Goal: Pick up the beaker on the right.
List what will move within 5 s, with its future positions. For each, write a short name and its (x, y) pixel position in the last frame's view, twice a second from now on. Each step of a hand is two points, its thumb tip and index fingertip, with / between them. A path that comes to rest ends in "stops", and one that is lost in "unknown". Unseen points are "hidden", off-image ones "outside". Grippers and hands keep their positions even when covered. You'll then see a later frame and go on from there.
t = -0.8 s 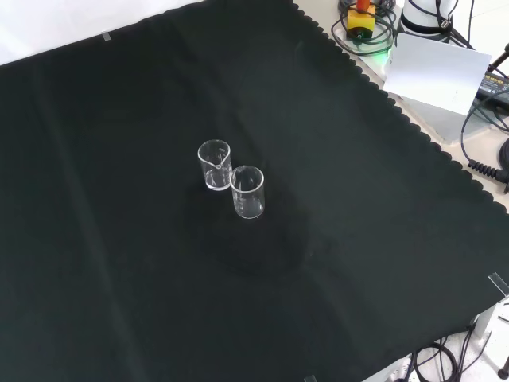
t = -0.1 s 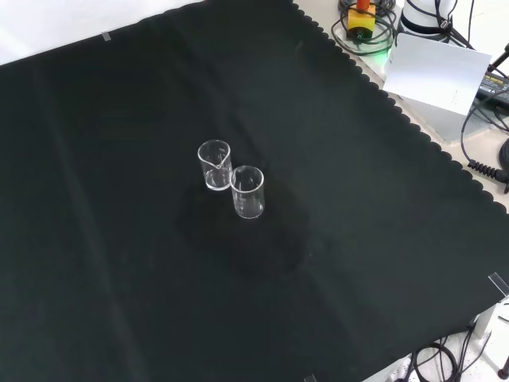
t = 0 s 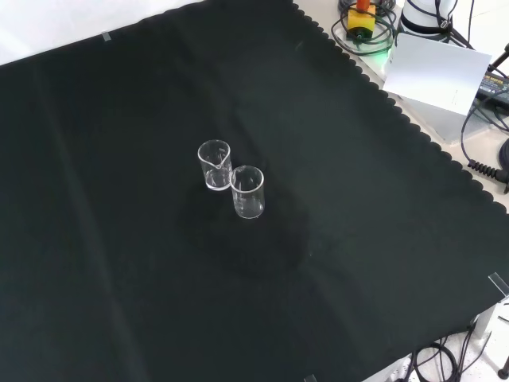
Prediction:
white five-fingered robot hand: outside outside outside outside (243, 53)/(189, 44) (242, 86)/(184, 79) (244, 104)/(184, 102) (243, 122)/(184, 124) (240, 131)/(181, 135) (238, 138)/(178, 142) (236, 144)/(177, 150)

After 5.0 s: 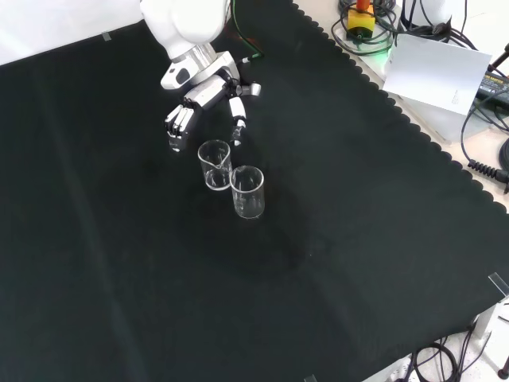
white five-fingered robot hand: (236, 144)/(177, 150) (238, 146)/(178, 153) (239, 148)/(178, 156) (240, 152)/(179, 162) (241, 156)/(179, 168) (240, 157)/(179, 169) (240, 158)/(180, 170) (239, 159)/(180, 170) (238, 160)/(179, 171) (238, 163)/(179, 174) (238, 163)/(184, 173)

